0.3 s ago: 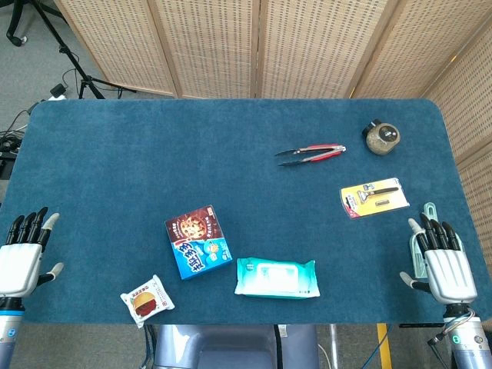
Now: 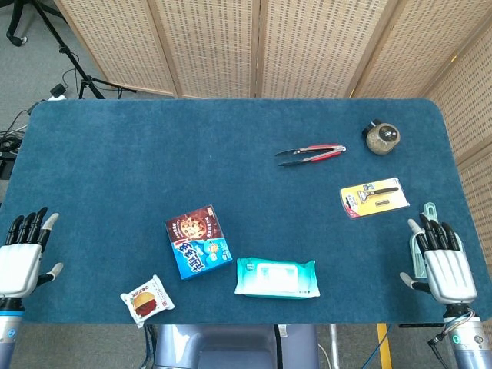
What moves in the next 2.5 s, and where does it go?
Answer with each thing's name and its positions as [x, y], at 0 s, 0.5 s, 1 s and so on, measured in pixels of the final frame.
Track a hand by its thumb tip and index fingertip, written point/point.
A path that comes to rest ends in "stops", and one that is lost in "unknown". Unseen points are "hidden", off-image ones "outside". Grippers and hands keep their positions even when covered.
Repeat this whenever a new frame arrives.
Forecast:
right hand: [401, 274]/[410, 220] [400, 273]/[408, 220] [400, 268]/[410, 215] [397, 246]/[405, 198] [388, 222]/[388, 183] [383, 217]/[380, 181]

